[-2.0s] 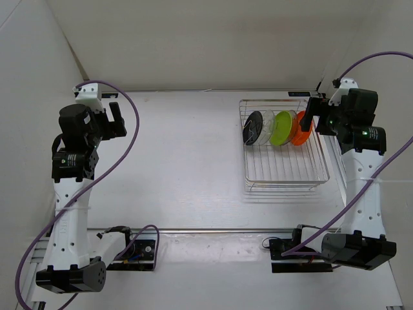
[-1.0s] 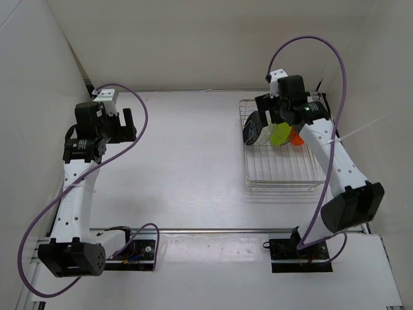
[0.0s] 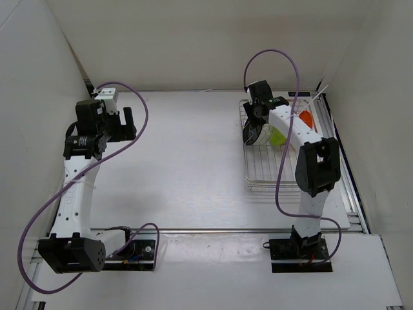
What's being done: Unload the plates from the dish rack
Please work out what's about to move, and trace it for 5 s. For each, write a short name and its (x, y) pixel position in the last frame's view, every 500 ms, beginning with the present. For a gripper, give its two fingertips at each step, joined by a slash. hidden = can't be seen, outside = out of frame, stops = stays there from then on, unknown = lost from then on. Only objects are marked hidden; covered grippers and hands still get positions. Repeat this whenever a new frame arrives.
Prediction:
black plate: (253, 128) (253, 128) (253, 129) (255, 127) (262, 112) (266, 101) (245, 123) (241, 126) (240, 128) (237, 133) (227, 135)
robot's left gripper: (112, 130)/(135, 129) (112, 129)/(135, 129) (111, 129)/(134, 128) (110, 128)/(134, 128) (108, 120)/(132, 120) (156, 104)/(174, 109) (213, 110)/(223, 120) (219, 115)/(227, 123) (225, 121)/(225, 121) (226, 122)/(226, 122) (196, 121)/(196, 121)
robot's right gripper: (257, 124)/(267, 120) (259, 122)/(264, 120) (261, 118)/(262, 118) (264, 115)/(264, 115) (272, 102)/(272, 102) (282, 89)/(282, 89) (257, 112)/(257, 112) (255, 112)/(255, 112) (254, 115)/(254, 115) (251, 118)/(261, 113) (257, 112)/(281, 106)

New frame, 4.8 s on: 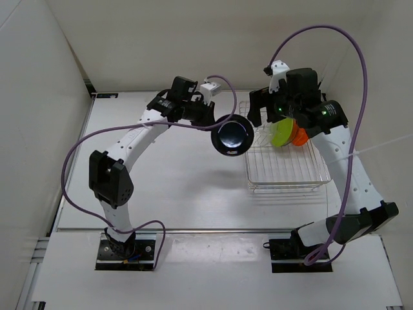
black plate: (232, 135) (220, 136) (209, 137) (205, 137) stops
clear plate: (265, 129) (265, 129) (265, 129) (265, 129) (265, 129) (265, 129) (265, 129) (265, 129) (267, 130) (269, 129) (272, 119)
robot's left gripper: (216, 128)/(216, 128) (192, 136)/(193, 136) (191, 135)/(192, 135) (185, 135)/(193, 135) (164, 127)/(181, 130) (154, 120)/(174, 126) (146, 130)/(167, 138) (147, 133)/(167, 142) (147, 132)/(167, 141) (147, 133)/(167, 141) (149, 125)/(169, 132)
robot's right gripper: (249, 116)/(271, 108) (262, 111)/(287, 105) (264, 111)/(289, 105) (266, 112)/(291, 106) (275, 121)/(297, 115) (273, 121)/(285, 117) (270, 124)/(278, 120) (275, 122)/(278, 120) (276, 118)/(276, 118) (277, 118)/(277, 118) (286, 104)/(286, 104)

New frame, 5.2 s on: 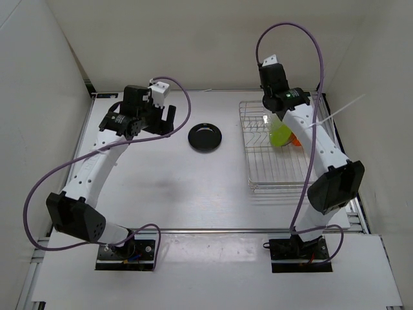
clear plate: (272, 116) (258, 111) (242, 114) (238, 118) (241, 114) (241, 114) (224, 125) (187, 139) (165, 143) (157, 141) (158, 140)
robot's left gripper: (153, 122)/(173, 129) (190, 114)/(206, 119) (216, 117)/(229, 117) (223, 115)/(231, 116) (225, 117)/(227, 117) (224, 115)/(225, 115) (217, 120)/(217, 120) (173, 135)/(173, 135) (149, 147)/(149, 147) (143, 138)/(143, 138) (143, 137)/(145, 137)
robot's right gripper: (287, 98)/(287, 98) (273, 99)/(273, 99) (258, 103)/(258, 103) (254, 107)/(254, 107) (258, 103)/(258, 103) (257, 105)/(257, 105) (245, 111)/(266, 107) (254, 107)/(279, 102) (256, 111)/(281, 106) stops

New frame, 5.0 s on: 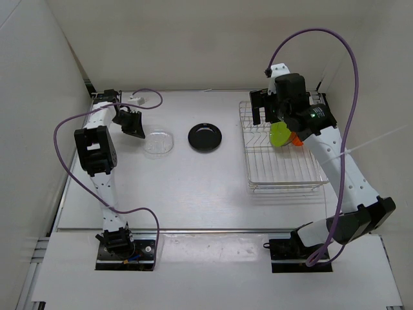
robot's left gripper: (143, 137)/(145, 137) (141, 134)/(146, 134) (131, 125)/(146, 127) (117, 117)/(140, 121) (111, 123)/(135, 127) (113, 126)/(137, 130) (115, 129)/(138, 131) stops
robot's right gripper: (255, 114)/(280, 108) (254, 117)/(279, 111) (268, 119)/(292, 115) (286, 119)/(300, 115) (285, 114)/(298, 111) (286, 116)/(296, 113) (286, 120)/(294, 117) (288, 121)/(293, 120) stops

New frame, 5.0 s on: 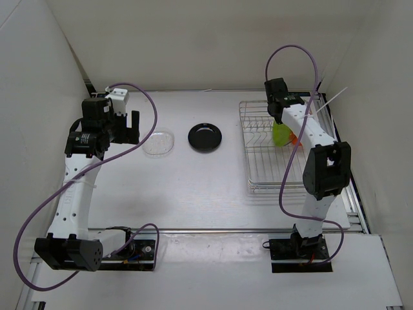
green plate: (281, 129) (288, 123) (287, 112) (258, 126) (237, 137) (238, 138) (227, 131) (208, 127) (202, 123) (202, 129) (203, 133)
robot's left gripper: (115, 130)/(138, 133) (115, 130)/(138, 133) (124, 128)/(146, 131) (188, 117)/(202, 127) (219, 114)/(229, 125) (227, 123)/(227, 123) (215, 120)/(215, 120) (193, 123)/(193, 123) (190, 116)/(191, 116) (190, 123)/(191, 123) (189, 123)/(194, 124)
robot's right gripper: (291, 119)/(291, 119) (299, 113)/(299, 113) (298, 98)/(298, 98) (272, 105)/(272, 105) (251, 122)/(251, 122) (253, 123)/(253, 123) (251, 124)/(272, 114) (266, 122)/(290, 114) (267, 123)/(292, 116) stops

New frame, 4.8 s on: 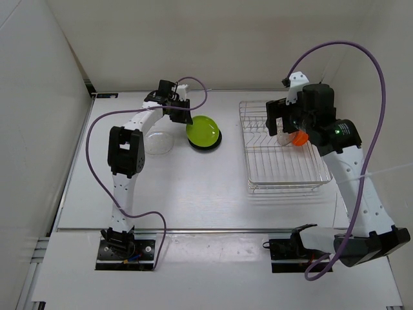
smoky translucent plate: (288, 129) (288, 129) (288, 129) (288, 129) (288, 129) (288, 129) (289, 129) (292, 127) (293, 103) (264, 114) (245, 119)
robot's left gripper: (189, 123)/(193, 124) (189, 126)/(197, 126) (177, 107)/(194, 111) (150, 105)/(172, 110) (138, 110)/(161, 116) (139, 113)/(161, 119) (136, 113)/(159, 118) (137, 113)/(159, 118) (149, 113)/(170, 118) (202, 112)/(216, 121) (215, 112)/(228, 115)
robot's right gripper: (268, 123)/(292, 115) (270, 123)/(294, 116) (288, 126)/(313, 121) (296, 123)/(311, 119) (298, 125)/(306, 123) (299, 124)/(302, 124) (300, 124)/(300, 124) (305, 121)/(305, 121) (313, 97)/(313, 97) (279, 112)/(279, 112) (265, 116)/(265, 116)

